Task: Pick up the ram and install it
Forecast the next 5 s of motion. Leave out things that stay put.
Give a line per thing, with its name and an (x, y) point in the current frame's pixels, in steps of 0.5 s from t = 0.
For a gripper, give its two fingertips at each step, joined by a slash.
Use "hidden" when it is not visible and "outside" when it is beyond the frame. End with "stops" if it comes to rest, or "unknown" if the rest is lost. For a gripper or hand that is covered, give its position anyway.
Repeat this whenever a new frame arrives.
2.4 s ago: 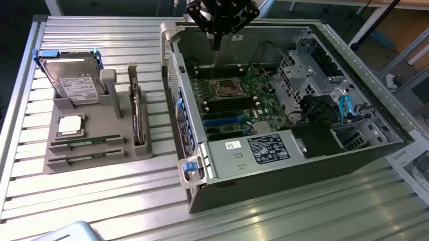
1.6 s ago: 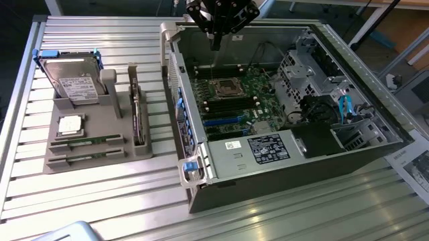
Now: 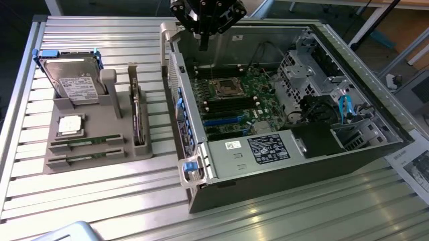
robot gripper: (201, 51)/(205, 51) (190, 51)/(194, 51) (179, 51)/(183, 51) (168, 52)/(172, 52) (158, 52)/(162, 52) (151, 53)/(155, 53) (143, 53)/(148, 53) (137, 53)/(141, 53) (127, 53)/(132, 53) (117, 54)/(122, 54) (107, 54)/(112, 54)

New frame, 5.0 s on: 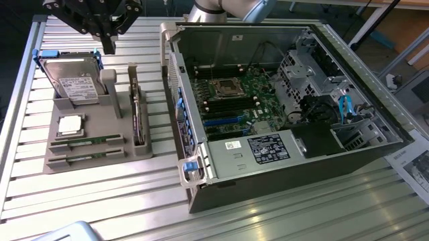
robot gripper: (107, 54)/(112, 54) (90, 55)/(95, 55) (78, 55)/(83, 55) (73, 55)/(78, 55) (70, 56)/(76, 55) (70, 58)/(76, 57) (70, 59)/(76, 59) (70, 61)/(76, 61) (70, 64)/(75, 64) (69, 66)/(75, 66) (69, 69)/(74, 69)

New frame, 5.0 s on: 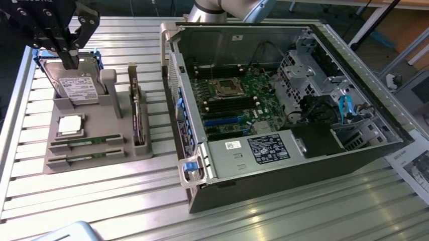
robot gripper: (69, 69)/(74, 69) (69, 73)/(74, 73) (68, 76)/(74, 76) (68, 76)/(74, 76) (69, 78)/(74, 78) (69, 80)/(74, 80) (69, 83)/(75, 83) (69, 85)/(75, 85) (70, 87)/(75, 87) stops

